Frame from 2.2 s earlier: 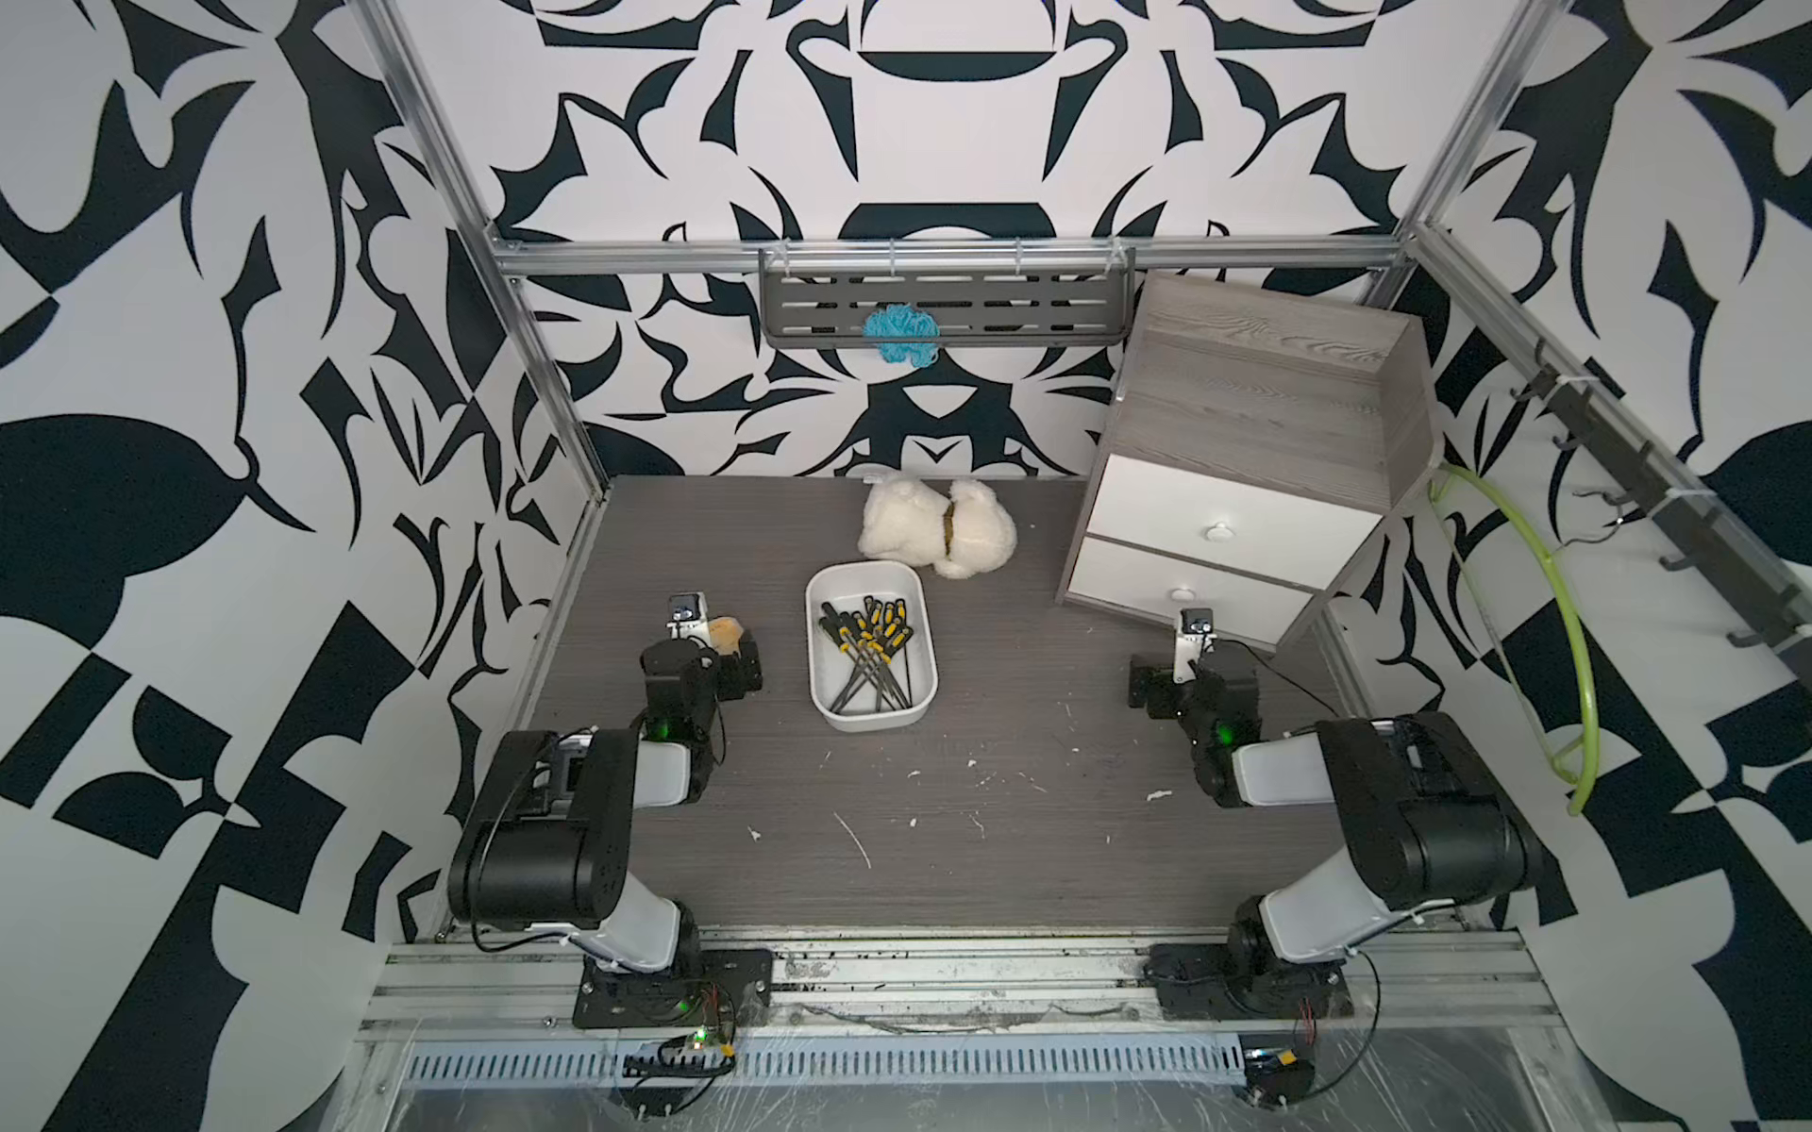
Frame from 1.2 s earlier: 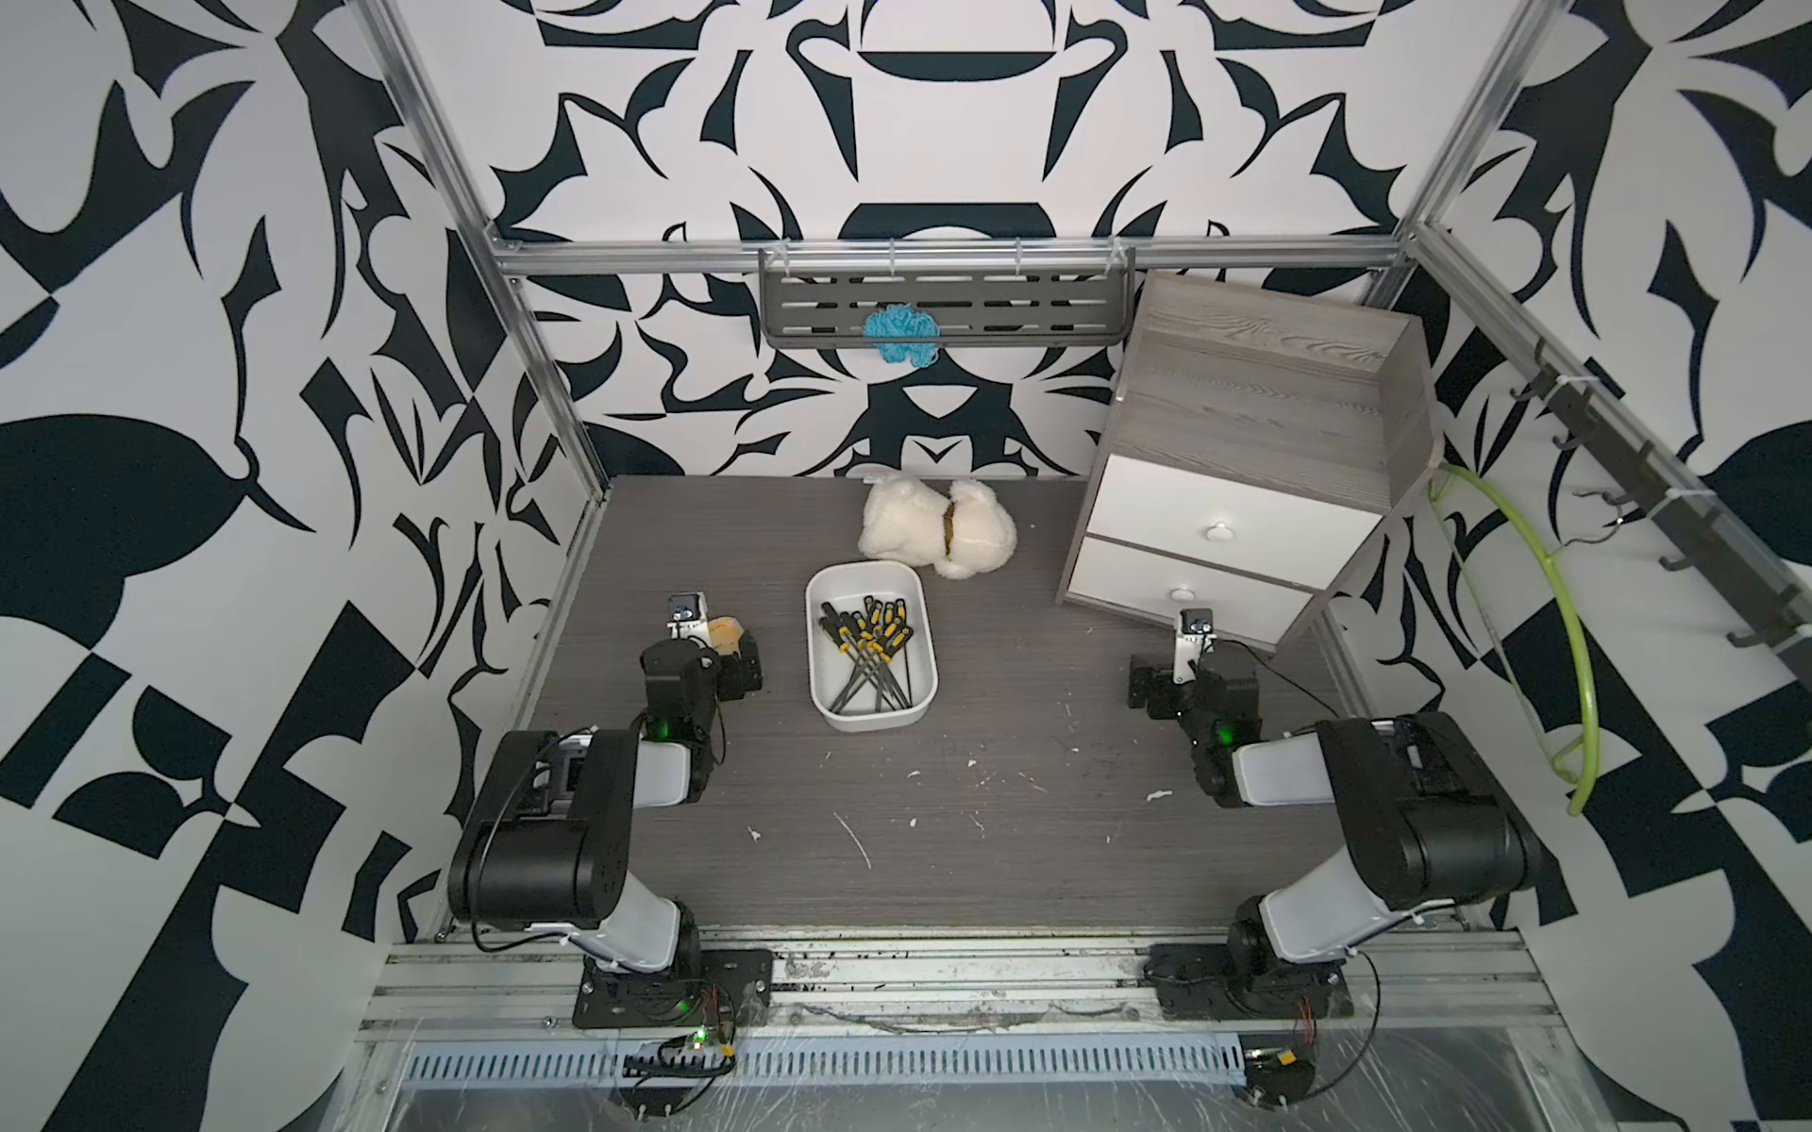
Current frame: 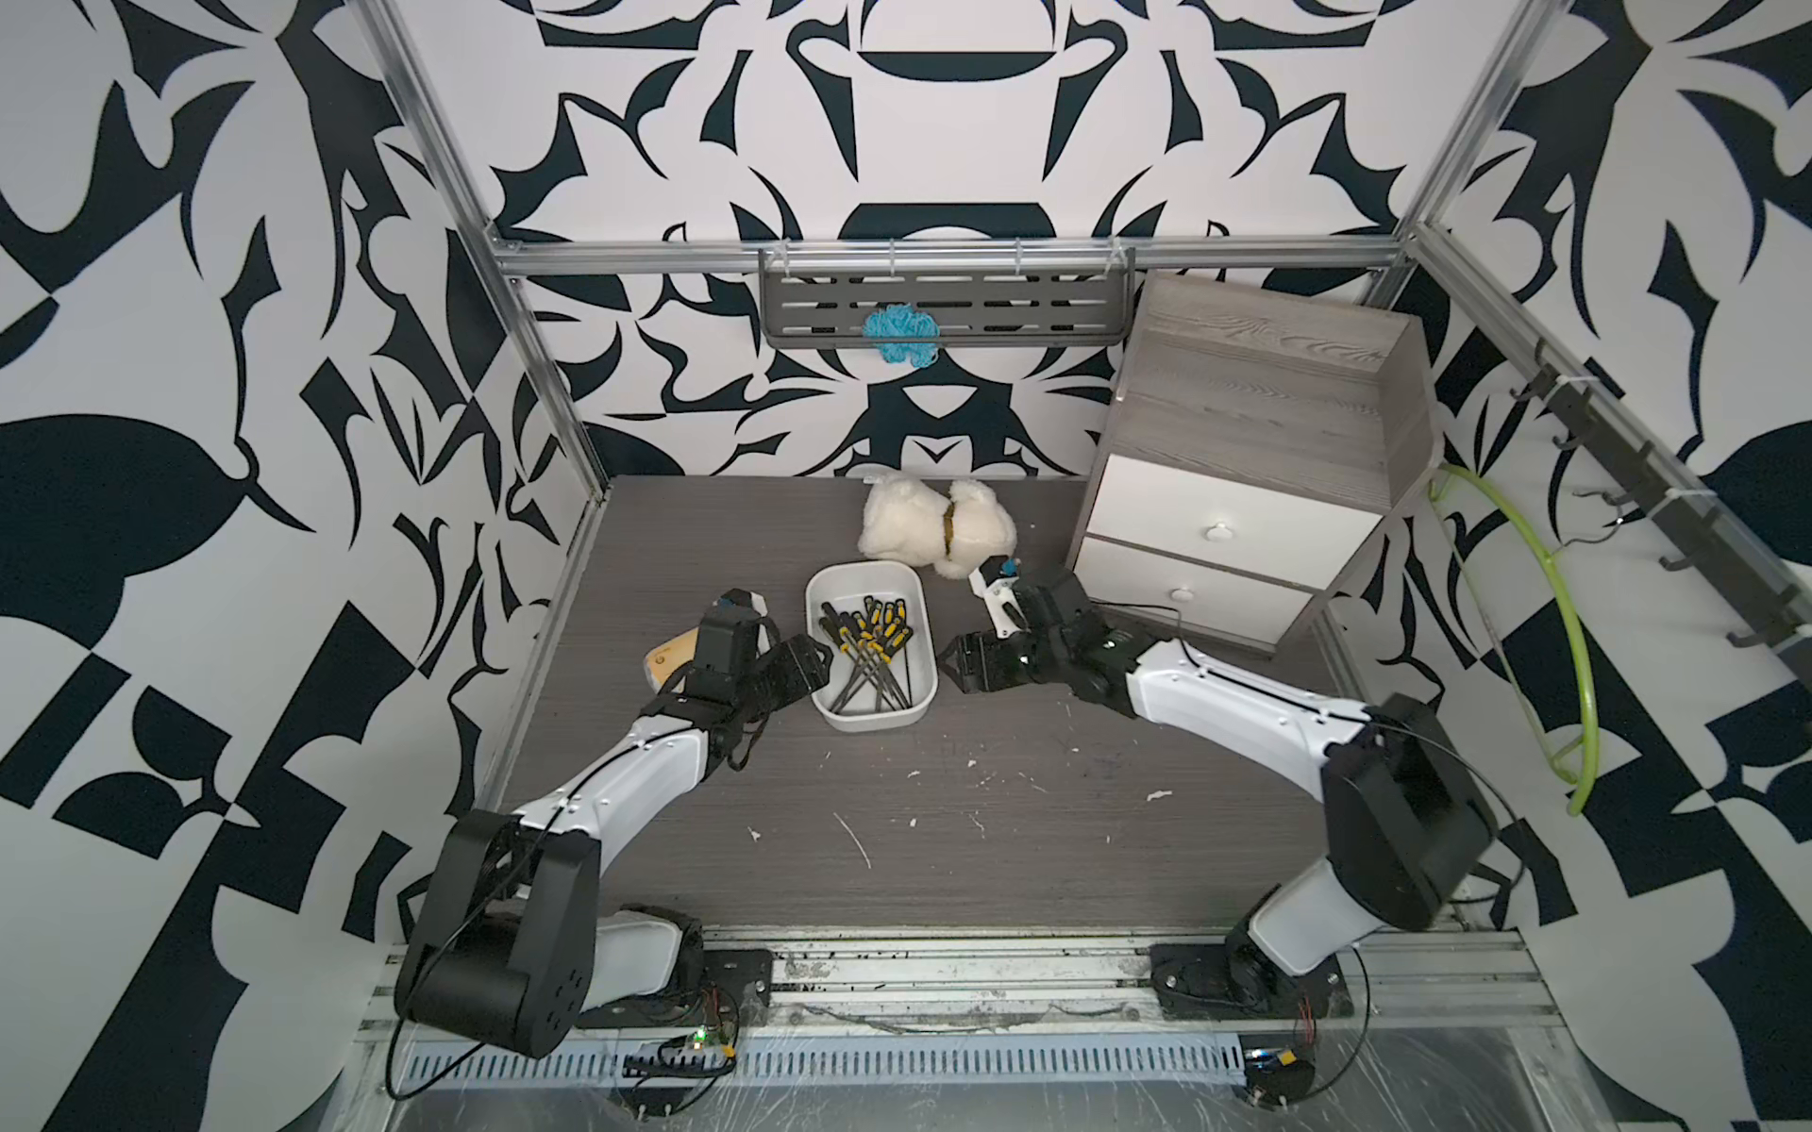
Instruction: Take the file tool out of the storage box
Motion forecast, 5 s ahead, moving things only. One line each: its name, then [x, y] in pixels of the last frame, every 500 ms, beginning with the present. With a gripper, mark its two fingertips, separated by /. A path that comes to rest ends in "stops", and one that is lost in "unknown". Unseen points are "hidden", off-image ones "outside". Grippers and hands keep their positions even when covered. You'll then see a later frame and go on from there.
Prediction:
white storage box: [869, 645] [889, 662] [910, 679] [938, 706] [951, 727] stops
file with black and yellow handle: [866, 648] [887, 666] [910, 685] [936, 712] [948, 733] [948, 737] [948, 739] [948, 739] [948, 739] [945, 735] [935, 721]
file with black and yellow handle: [861, 654] [882, 671] [904, 690] [929, 716] [940, 736] stops
file with black and yellow handle: [875, 648] [896, 665] [918, 682] [945, 708] [957, 727] stops
file with black and yellow handle: [880, 654] [900, 670] [922, 688] [948, 714] [960, 733] stops
left gripper: [810, 640]/[830, 668] [832, 662]/[849, 684] [855, 685]/[867, 702] [883, 718]/[891, 732] [893, 725]/[903, 750] [895, 699]/[903, 738] [903, 673]/[909, 712] [926, 697]/[965, 703] [924, 711]/[961, 716] [933, 708]/[950, 710] [935, 686]/[946, 689]
right gripper: [948, 642]/[946, 674] [956, 662]/[955, 688] [970, 683]/[972, 703] [996, 720]/[999, 737] [1008, 744]/[1011, 767] [1006, 747]/[1010, 775] [1009, 753]/[1015, 781] stops

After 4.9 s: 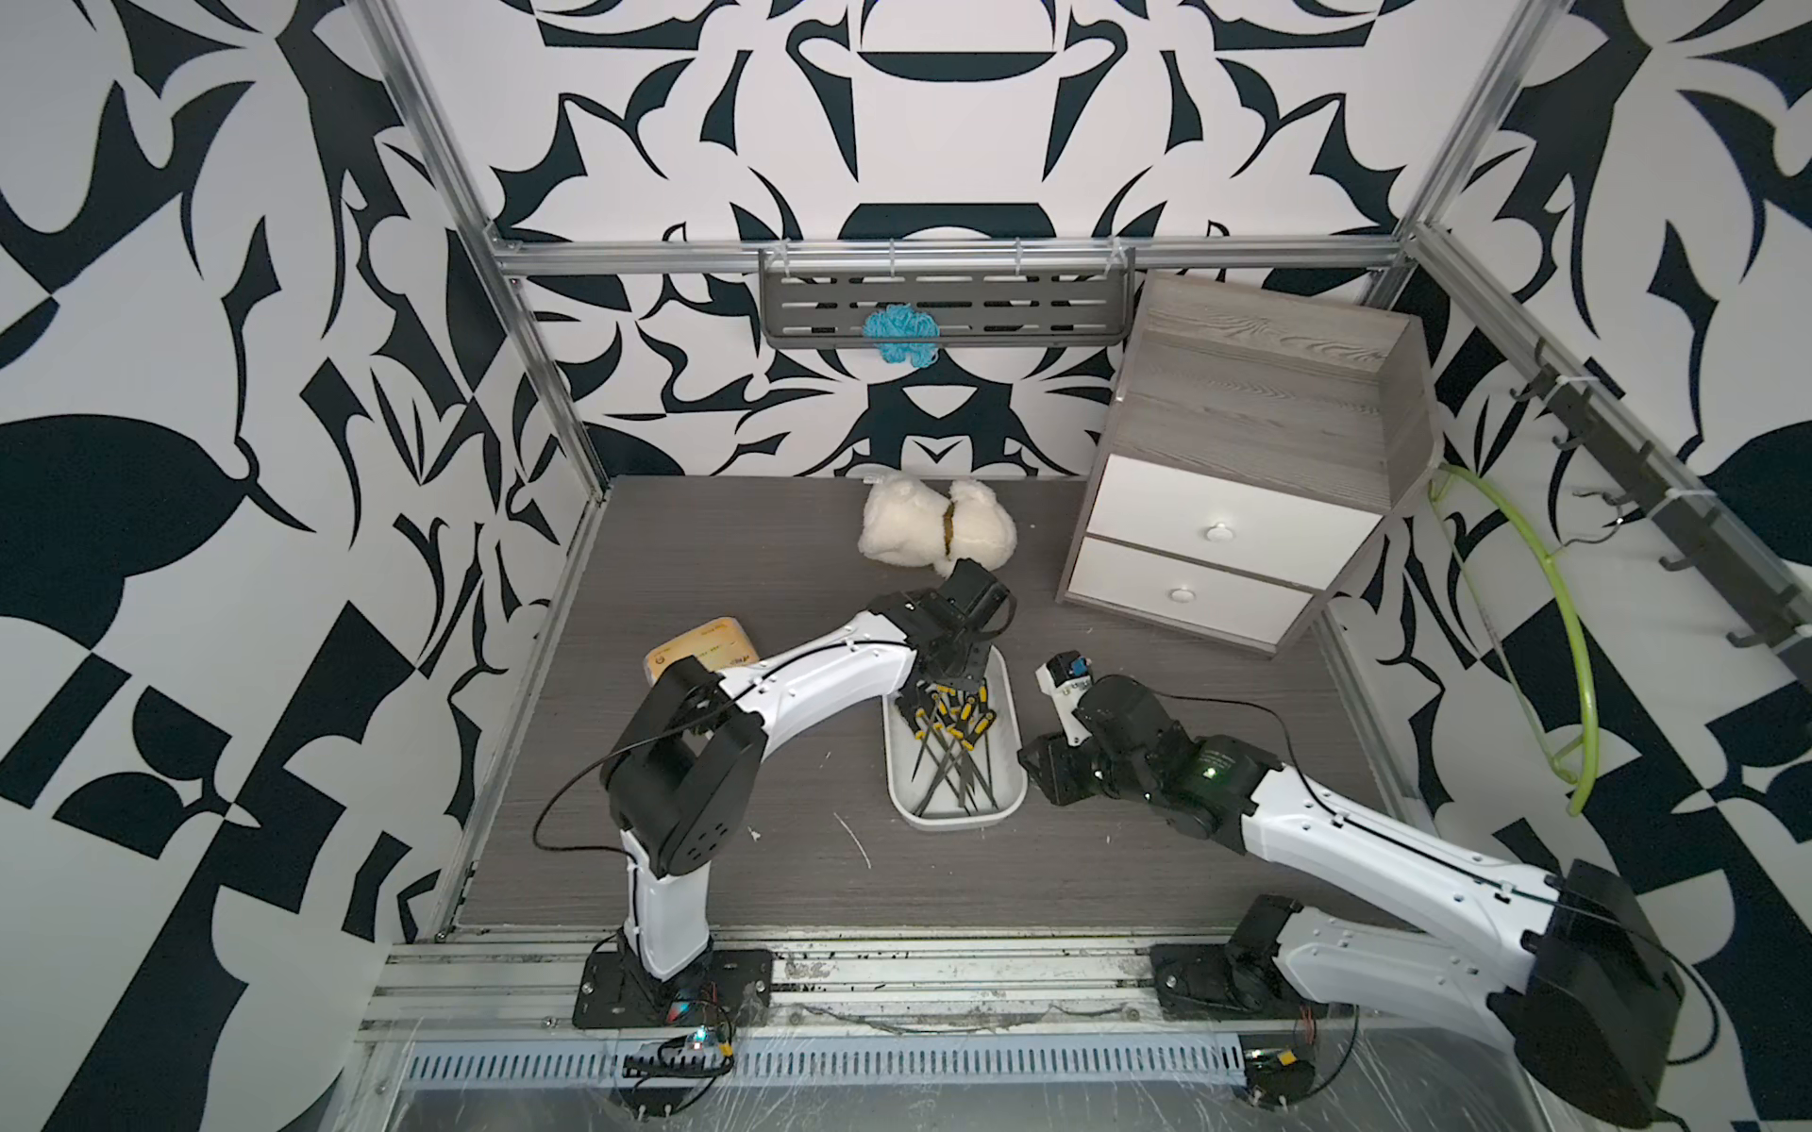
file with black and yellow handle: [937, 727] [921, 693] [911, 712] [909, 707] [909, 705] [969, 710] [1044, 717] [1063, 737] stops
left gripper: [937, 693]/[948, 696] [920, 651]/[931, 654] [908, 661]/[919, 667] [903, 656]/[915, 663] [901, 652]/[915, 665] [909, 652]/[918, 680] [920, 653]/[922, 700] [929, 657]/[926, 708] [932, 659]/[929, 710] [936, 660]/[932, 711] [942, 678]/[951, 712]
right gripper: [1022, 750]/[1028, 778] [1016, 749]/[1022, 778] [964, 747]/[973, 777] [903, 756]/[914, 782] [901, 760]/[910, 772] [964, 763]/[974, 769] [1043, 766]/[1054, 767] [1063, 773]/[1075, 773] [1055, 775]/[1067, 775] [1049, 775]/[1066, 775] [1045, 748]/[1072, 754]

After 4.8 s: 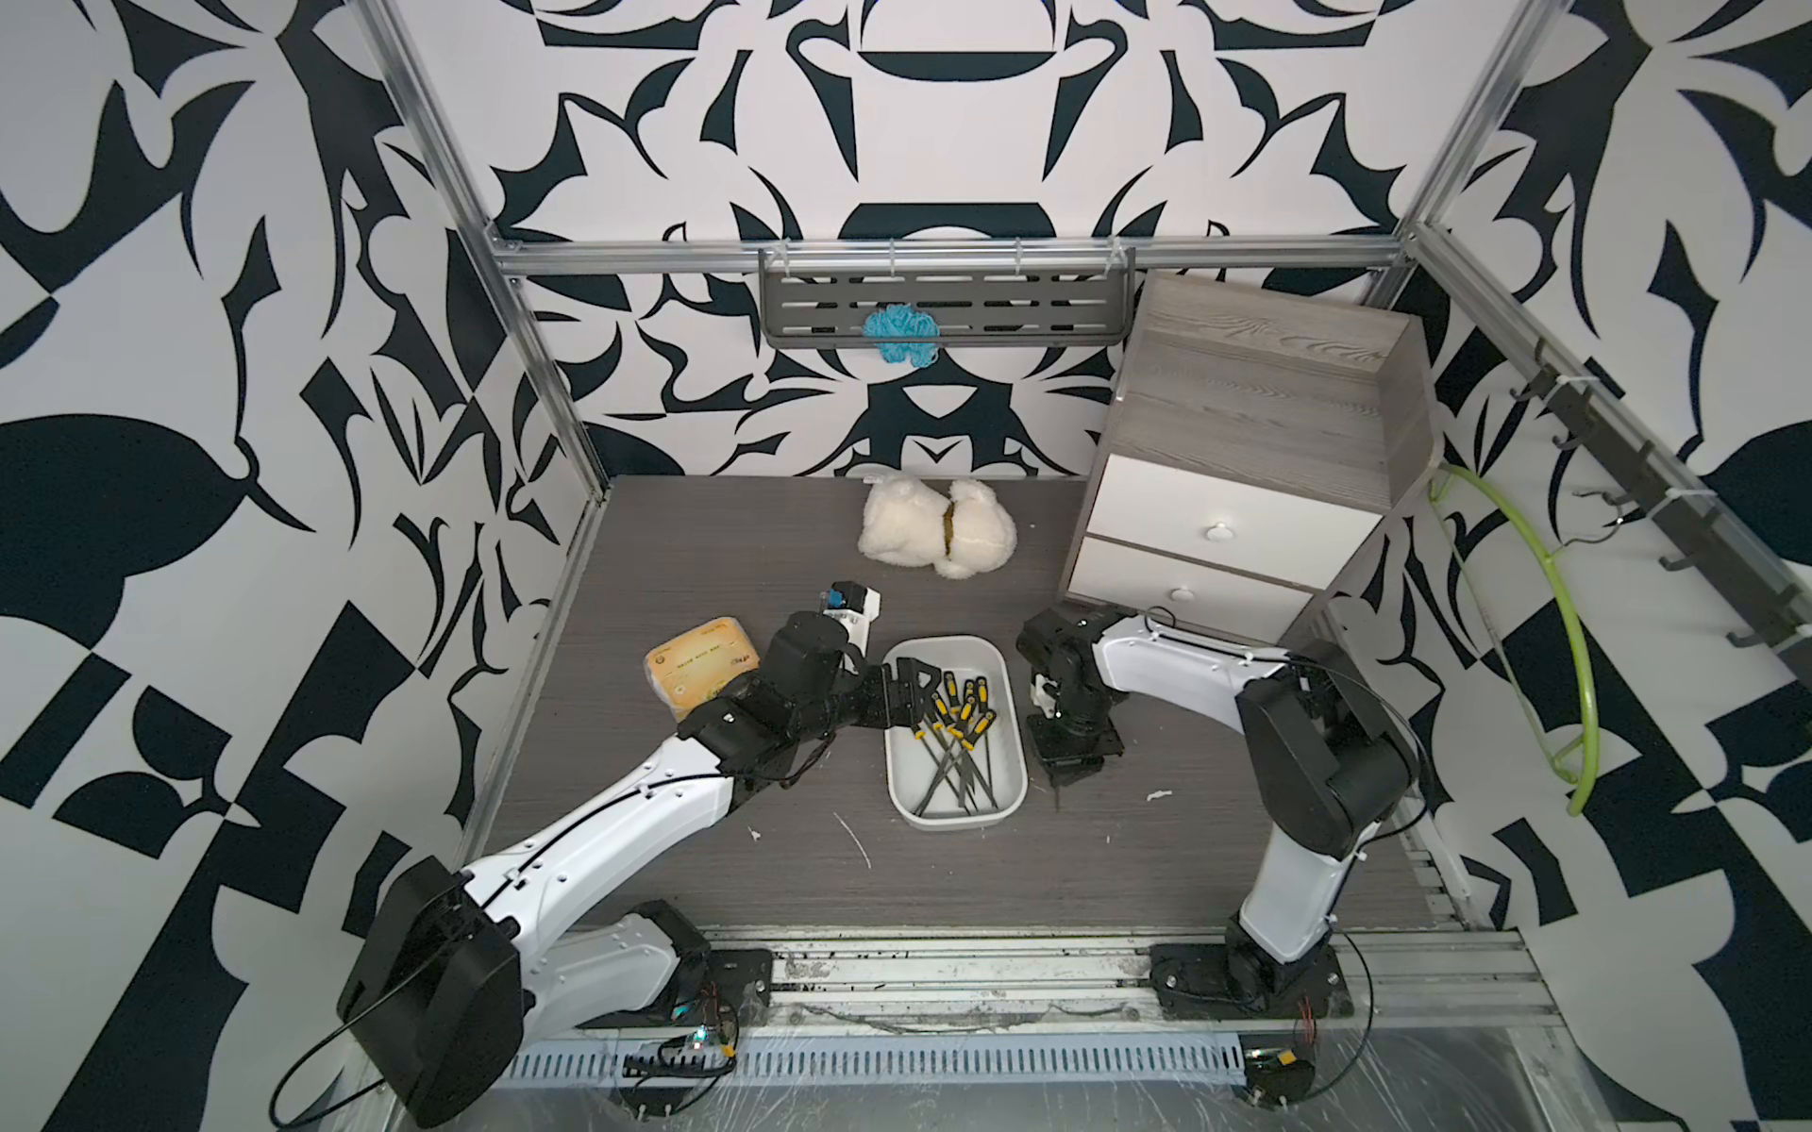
file with black and yellow handle: [940, 741] [940, 741] [940, 741] [940, 741] [938, 738] [912, 690] [911, 687] [916, 695] [917, 696] [923, 698] [940, 699]
left gripper: [943, 665]/[937, 713] [940, 705]/[980, 710] [932, 724]/[971, 736] [934, 727]/[964, 736] [935, 723]/[949, 729] [905, 658]/[917, 664] [902, 650]/[914, 656] [908, 658]/[919, 664] [909, 659]/[920, 665] [913, 652]/[920, 678] [915, 643]/[918, 694]
right gripper: [1045, 773]/[1076, 773] [1045, 699]/[1065, 716] [1065, 691]/[1082, 716] [1060, 693]/[1077, 718] [1056, 694]/[1073, 719] [1020, 704]/[1035, 727] [951, 738]/[965, 762] [921, 751]/[933, 774] [914, 758]/[924, 771] [919, 757]/[928, 766] [947, 756]/[957, 764]

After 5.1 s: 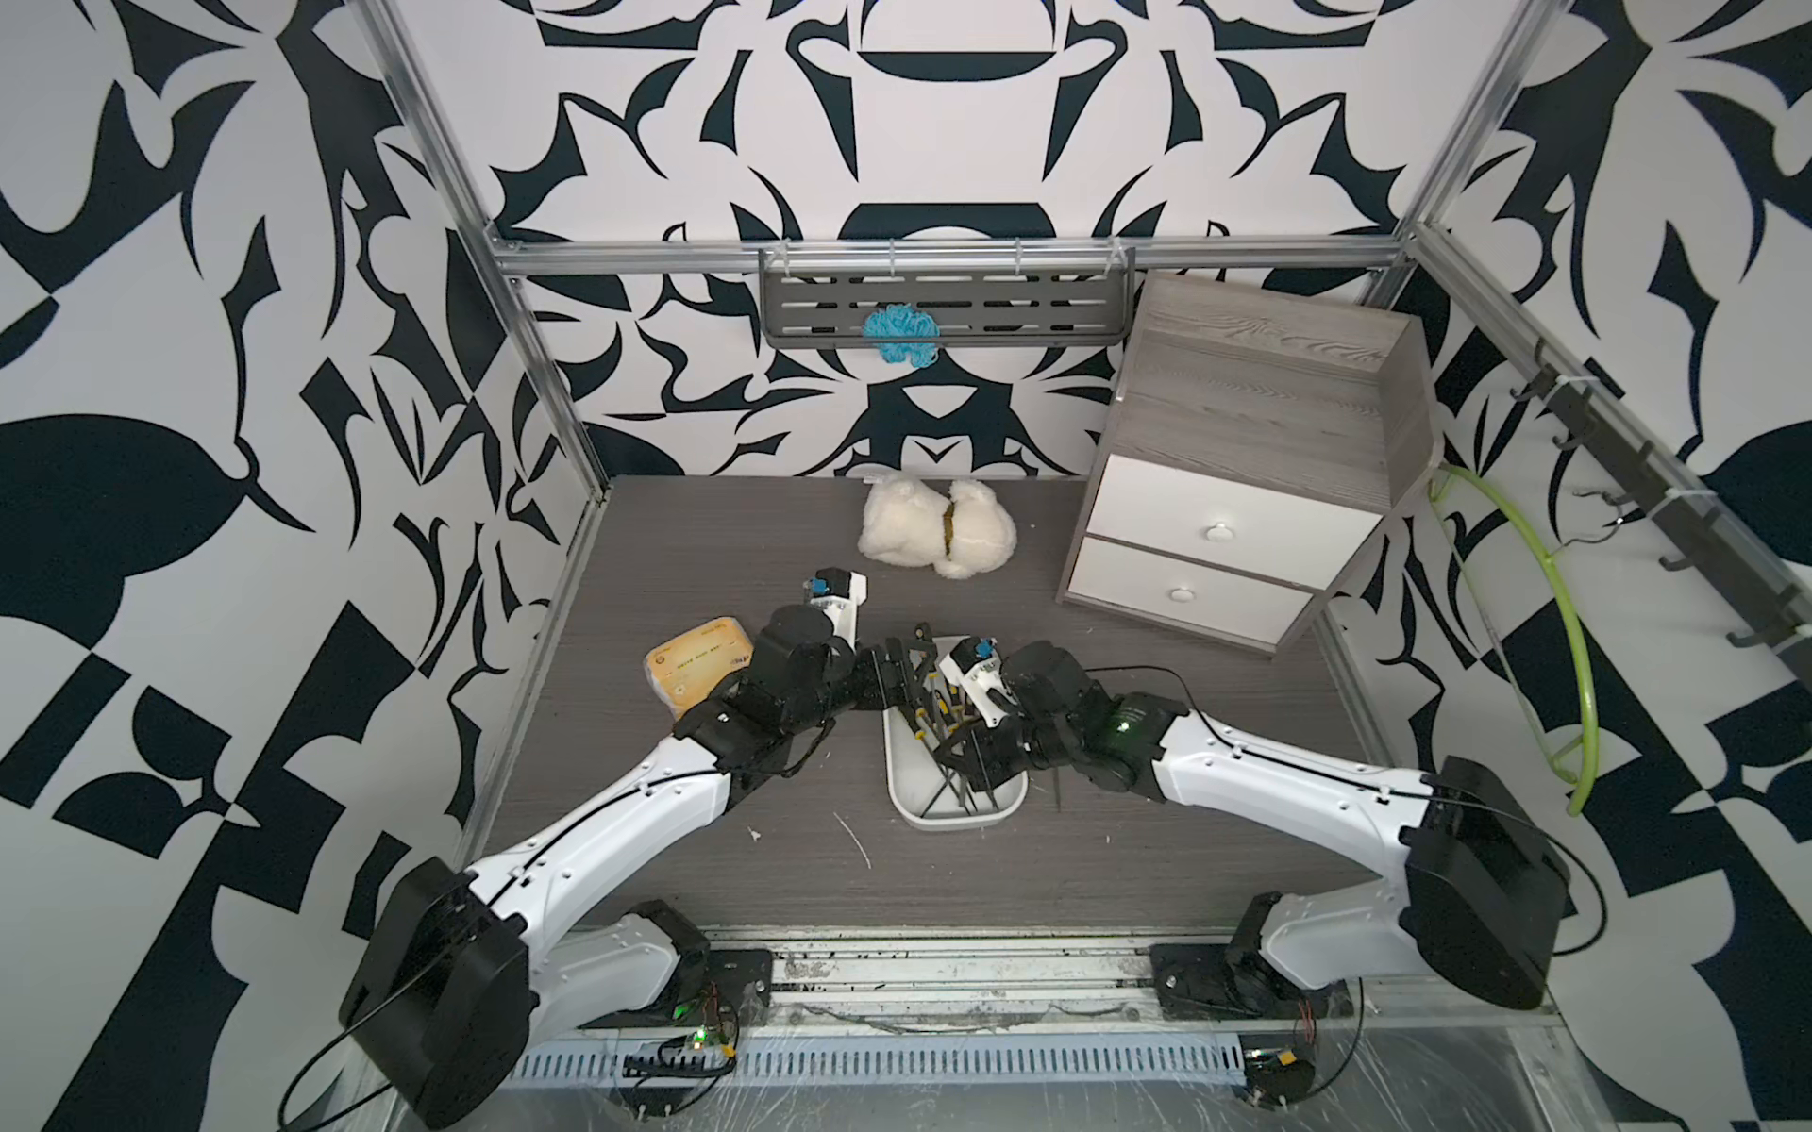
file with black and yellow handle: [943, 699] [1050, 695] [1091, 726] stops
left gripper: [915, 642]/[917, 696] [927, 650]/[921, 704] [933, 661]/[927, 711] [937, 665]/[932, 713] [937, 665]/[932, 713] [942, 667]/[938, 715] [937, 695]/[962, 716] [939, 704]/[979, 709] stops
right gripper: [951, 756]/[963, 764] [1054, 756]/[1065, 758] [1088, 769]/[1100, 769] [1081, 775]/[1094, 775] [1079, 775]/[1098, 775] [1079, 769]/[1105, 769] [1071, 718]/[1094, 732] [1064, 694]/[1082, 717] [1058, 697]/[1075, 720] stops

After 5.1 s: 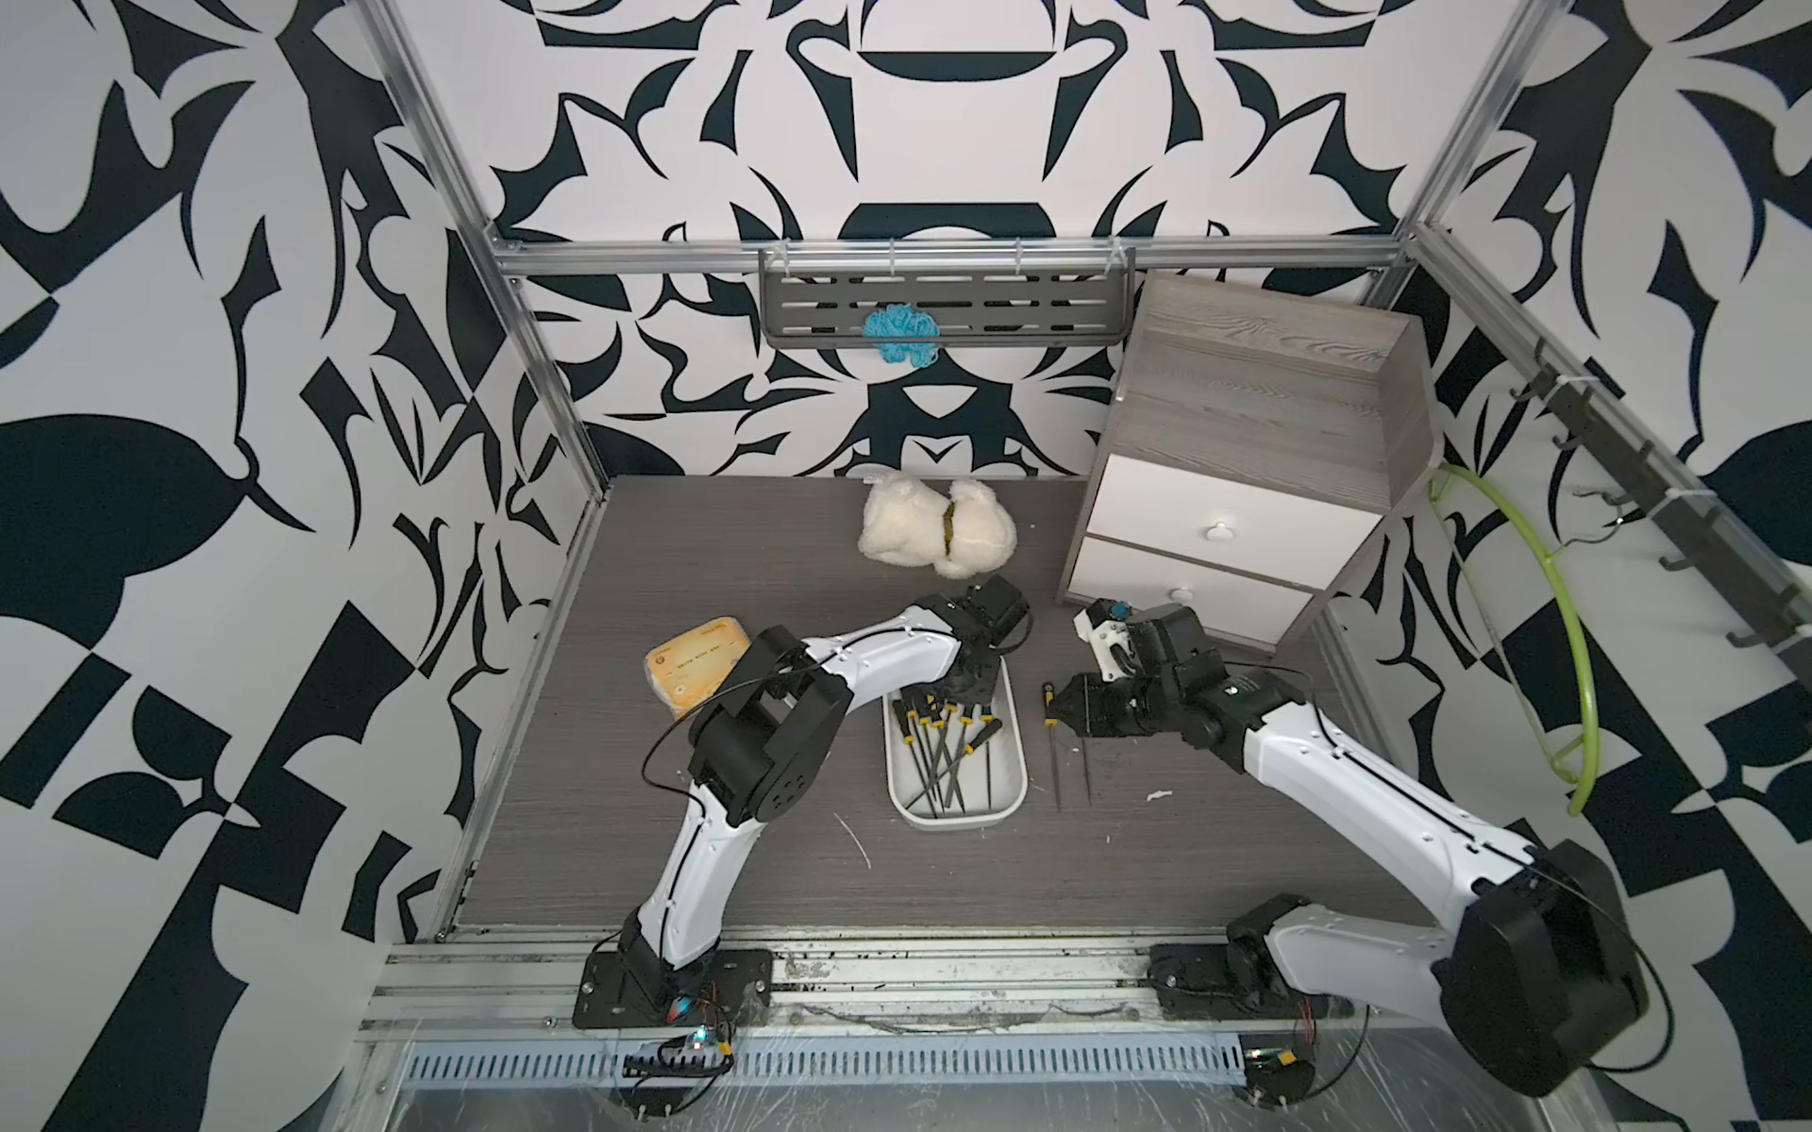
file with black and yellow handle: [957, 730] [954, 702] [933, 679] [910, 688] [902, 695] [900, 693] [906, 688] [991, 706] [1121, 720] [1118, 736] [1118, 741]
left gripper: [954, 699]/[968, 702] [954, 668]/[965, 671] [933, 636]/[944, 641] [908, 642]/[920, 648] [899, 650]/[911, 655] [897, 648]/[909, 654] [892, 631]/[897, 676] [918, 639]/[914, 692] [940, 648]/[932, 699] stops
right gripper: [1048, 699]/[1065, 722] [1048, 699]/[1065, 722] [1044, 697]/[1061, 722] [967, 727]/[983, 752] [907, 746]/[919, 767] [889, 744]/[897, 758] [892, 741]/[900, 750] [993, 756]/[1002, 761] [1118, 759]/[1130, 759] [1118, 773]/[1130, 773] [1114, 775]/[1135, 775]

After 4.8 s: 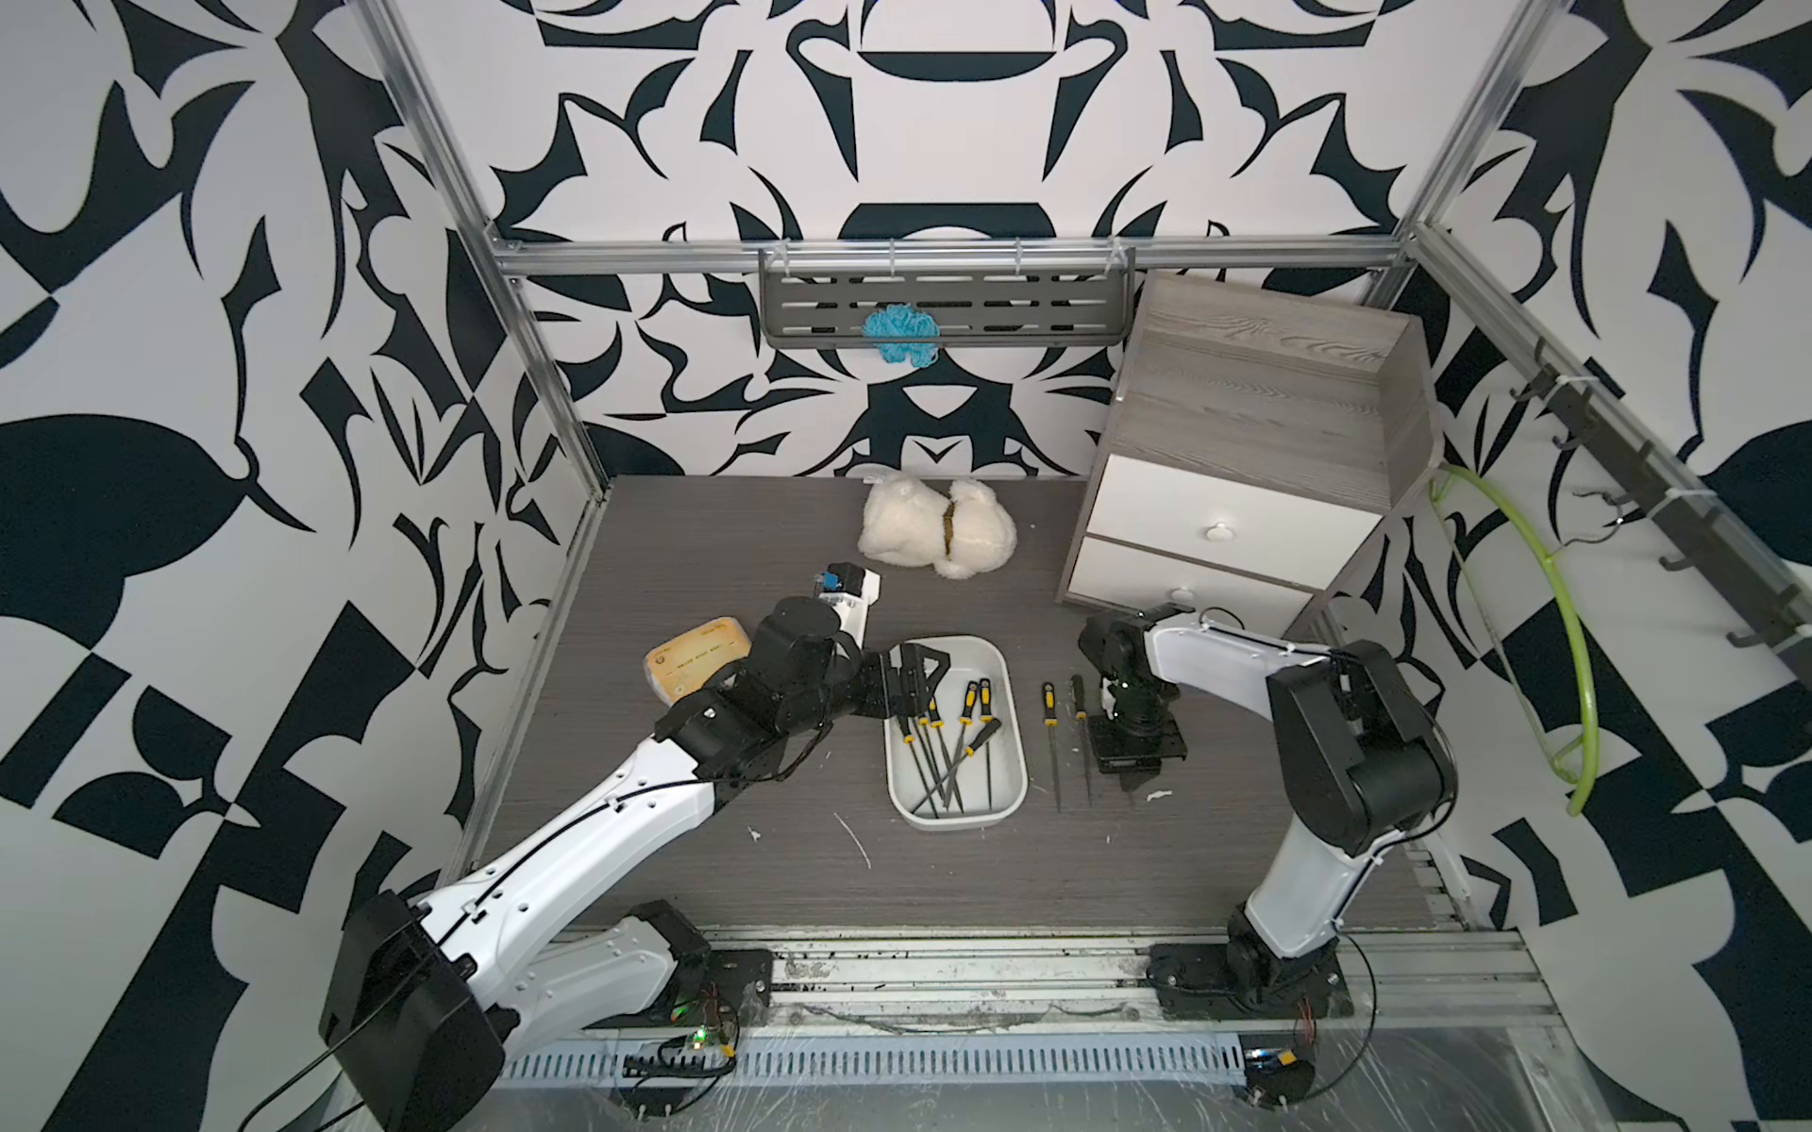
file with black and yellow handle: [960, 739] [960, 739] [960, 739] [960, 739] [960, 739] [959, 735] [955, 704] [942, 671] [931, 675] stops
left gripper: [946, 651]/[934, 702] [948, 654]/[937, 705] [951, 699]/[988, 705] [952, 707]/[993, 716] [961, 705]/[989, 713] [964, 701]/[978, 706] [956, 673]/[968, 676] [938, 634]/[949, 639] [927, 635]/[939, 641] stops
right gripper: [1118, 775]/[1130, 775] [1110, 775]/[1141, 775] [1110, 722]/[1138, 730] [1091, 716]/[1108, 741] [1078, 716]/[1095, 742] [1076, 719]/[1093, 744] [1074, 719]/[1091, 744] [1067, 719]/[1084, 744] [1006, 738]/[1021, 763] [945, 750]/[959, 773] [920, 748]/[932, 765]

